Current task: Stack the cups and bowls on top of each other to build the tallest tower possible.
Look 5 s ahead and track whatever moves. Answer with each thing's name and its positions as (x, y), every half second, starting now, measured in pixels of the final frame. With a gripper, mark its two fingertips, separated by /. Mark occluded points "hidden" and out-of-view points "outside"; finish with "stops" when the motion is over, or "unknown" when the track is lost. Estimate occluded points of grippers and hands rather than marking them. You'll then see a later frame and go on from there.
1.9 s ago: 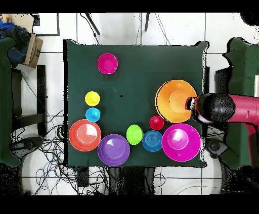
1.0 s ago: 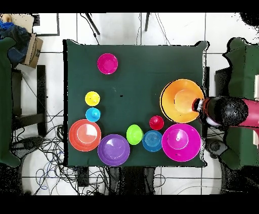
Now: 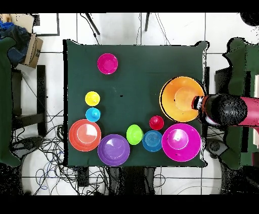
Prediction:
large orange bowl: (182, 99) (181, 100) (180, 100) (181, 100) (179, 101) (175, 102) (174, 101) (174, 101) (174, 101) (175, 97) (177, 91)
gripper: (202, 102)/(202, 102) (202, 102)/(202, 102) (202, 102)/(202, 102) (202, 103)/(202, 103) (199, 104)/(199, 104) (194, 104)/(194, 104) (193, 104)/(193, 104) (193, 104)/(193, 104) (193, 104)/(193, 104) (195, 101)/(195, 101) (197, 94)/(197, 94)

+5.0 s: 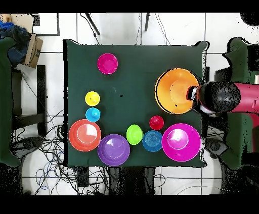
large orange bowl: (177, 91) (173, 91) (174, 90) (173, 91) (172, 92) (171, 93) (170, 95) (167, 95) (163, 95) (159, 95) (158, 95)
gripper: (197, 94)/(197, 94) (193, 93)/(193, 93) (193, 93)/(193, 93) (193, 93)/(193, 93) (191, 95)/(191, 95) (190, 96)/(190, 96) (189, 98)/(189, 98) (187, 97)/(187, 97) (182, 97)/(182, 97) (178, 97)/(178, 97) (177, 98)/(177, 98)

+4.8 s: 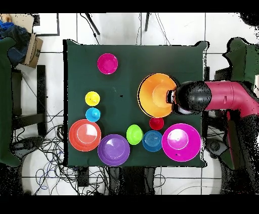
large orange bowl: (159, 95) (158, 96) (154, 95) (150, 95) (150, 95) (150, 95) (148, 95) (146, 94) stops
gripper: (178, 97)/(178, 97) (177, 97)/(177, 97) (173, 96)/(173, 96) (169, 96)/(169, 96) (169, 96)/(169, 96) (169, 96)/(169, 96) (167, 96)/(167, 96) (164, 95)/(164, 95) stops

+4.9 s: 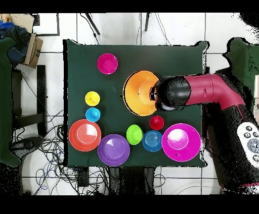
large orange bowl: (144, 93) (144, 93) (162, 95) (186, 101) hidden hidden hidden hidden hidden hidden hidden
gripper: (163, 94)/(163, 94) (163, 94)/(163, 94) (160, 94)/(166, 94) (158, 93)/(168, 94) (159, 93)/(169, 93) (159, 93)/(169, 93) (159, 93)/(168, 93) (159, 90)/(168, 90) (159, 88)/(168, 88) (163, 88)/(172, 89) (166, 89)/(175, 90)

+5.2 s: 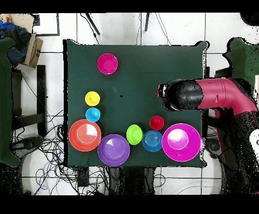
gripper: (166, 89)/(175, 90) (166, 89)/(175, 90) (167, 89)/(176, 90) (172, 90)/(181, 91) (172, 90)/(181, 92) (172, 91)/(181, 92) (175, 92)/(184, 94) (179, 99)/(188, 100) (177, 102)/(186, 104) (176, 103)/(185, 105) (174, 105)/(183, 106)

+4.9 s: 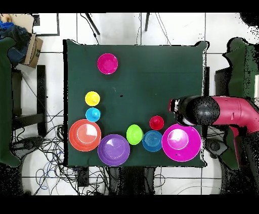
gripper: (175, 104)/(184, 106) (173, 105)/(182, 106) (172, 105)/(181, 106) (170, 105)/(179, 107) (170, 106)/(178, 107) (170, 106)/(178, 108) (170, 106)/(179, 108) (168, 104)/(176, 105) (167, 103)/(176, 102) (163, 104)/(172, 102) (161, 104)/(169, 102)

